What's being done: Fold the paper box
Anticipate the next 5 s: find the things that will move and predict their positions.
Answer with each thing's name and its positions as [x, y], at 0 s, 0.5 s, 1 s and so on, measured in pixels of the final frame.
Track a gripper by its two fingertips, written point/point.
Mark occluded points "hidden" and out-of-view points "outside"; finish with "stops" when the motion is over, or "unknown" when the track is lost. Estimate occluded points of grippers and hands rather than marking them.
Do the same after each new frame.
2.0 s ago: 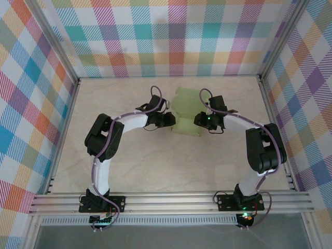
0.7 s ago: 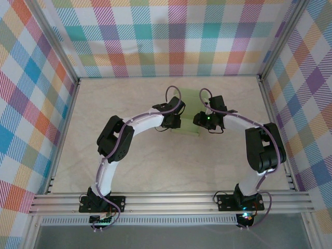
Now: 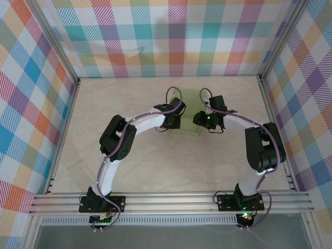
robot's left gripper: [172, 125]/[173, 125] [170, 124]/[175, 125] [168, 119]/[179, 119] [165, 124]/[178, 121] [173, 124]/[186, 119] [159, 96]/[173, 95] [164, 98]/[174, 100] [166, 99]/[174, 101] [171, 100]/[175, 101] [171, 101]/[174, 102] [174, 102]/[174, 102]
robot's right gripper: [194, 121]/[199, 123] [193, 122]/[198, 123] [193, 123]/[201, 126] [198, 113]/[208, 115] [204, 104]/[214, 105] [203, 95]/[211, 92] [204, 96]/[207, 95] [204, 98]/[204, 98] stops

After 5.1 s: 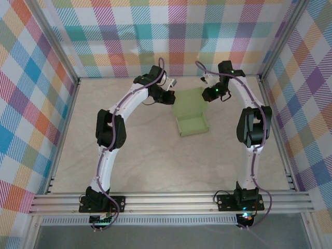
light green paper box: [190, 112] [191, 113] [190, 113] [190, 115] [190, 119] [189, 122] [190, 125] [190, 128] stops
robot's left gripper: [174, 102]/[174, 102] [176, 102]/[176, 102] [176, 102]/[176, 102] [178, 105]/[178, 105] [177, 109]/[177, 109] [177, 112]/[177, 112] [176, 115]/[176, 115] [176, 118]/[176, 118] [177, 121]/[177, 121] [176, 125]/[176, 125] [178, 129]/[178, 129]
robot's right gripper: [203, 98]/[203, 98] [205, 102]/[205, 102] [204, 105]/[204, 105] [205, 109]/[205, 109] [204, 113]/[204, 113] [203, 115]/[204, 115] [203, 118]/[203, 118] [203, 122]/[203, 122] [204, 124]/[204, 124] [203, 127]/[203, 127] [199, 129]/[208, 130]

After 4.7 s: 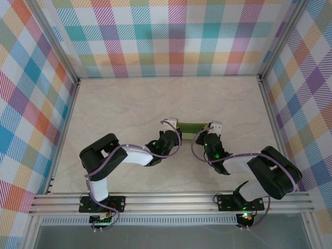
light green paper box: [192, 131] [192, 129] [192, 128] [192, 128] [191, 128] [191, 128] [191, 128] [190, 128] [187, 128] [188, 125] [193, 117]
robot's left gripper: [177, 127]/[177, 127] [177, 131]/[177, 131] [177, 131]/[177, 131] [173, 132]/[183, 135] [169, 135]/[185, 143] [170, 114]/[183, 114] [174, 125]/[179, 124] [172, 125]/[176, 124] [171, 125]/[174, 124] [166, 126]/[175, 124] [154, 106]/[169, 111]
robot's right gripper: [204, 128]/[204, 128] [199, 127]/[212, 129] [202, 115]/[218, 117] [198, 121]/[211, 127] [197, 122]/[209, 128] [197, 123]/[207, 127] [198, 123]/[207, 129] [200, 120]/[206, 127] [197, 122]/[201, 128] [197, 121]/[199, 126] [202, 115]/[204, 119]

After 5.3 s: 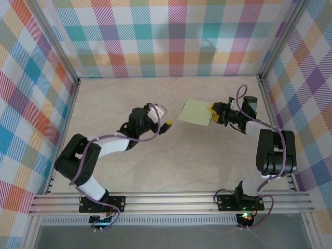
light green paper box: [196, 112] [195, 112] [195, 113] [196, 114] [196, 114] [195, 118] [188, 129] [185, 134] stops
robot's left gripper: [157, 107]/[170, 120] [173, 109]/[179, 123] [176, 109]/[181, 119] [181, 112]/[183, 118] [182, 113]/[183, 118] [181, 115]/[182, 121] [173, 125]/[174, 132] [167, 135]/[168, 141] [167, 134]/[168, 140] stops
robot's right gripper: [208, 108]/[209, 113] [208, 108]/[208, 113] [207, 110]/[207, 115] [207, 110]/[207, 115] [207, 110]/[207, 116] [208, 109]/[209, 119] [213, 111]/[221, 116] [199, 128]/[209, 124] [197, 130]/[199, 129] [198, 128]/[198, 128] [199, 129]/[199, 129]

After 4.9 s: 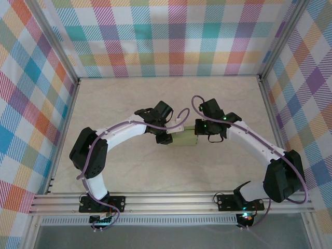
robot's left gripper: [169, 134]/[170, 140] [167, 133]/[170, 143] [165, 131]/[170, 147] [158, 120]/[167, 129] [161, 123]/[165, 127] [163, 123]/[166, 125] [165, 125]/[165, 125] [166, 123]/[166, 123] stops

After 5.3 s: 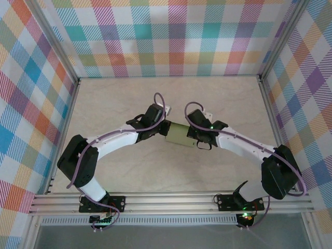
robot's left gripper: [167, 124]/[167, 124] [167, 125]/[167, 125] [167, 125]/[167, 125] [161, 126]/[169, 129] [159, 131]/[169, 138] [163, 127]/[168, 127] [164, 126]/[167, 126] stops
robot's right gripper: [195, 132]/[195, 132] [188, 132]/[196, 134] [186, 125]/[199, 129] [185, 129]/[197, 134] [184, 129]/[196, 134] [183, 130]/[194, 134] [183, 130]/[194, 136] [188, 132]/[194, 137] [188, 130]/[201, 134] [185, 137]/[194, 124] [190, 138]/[194, 129]

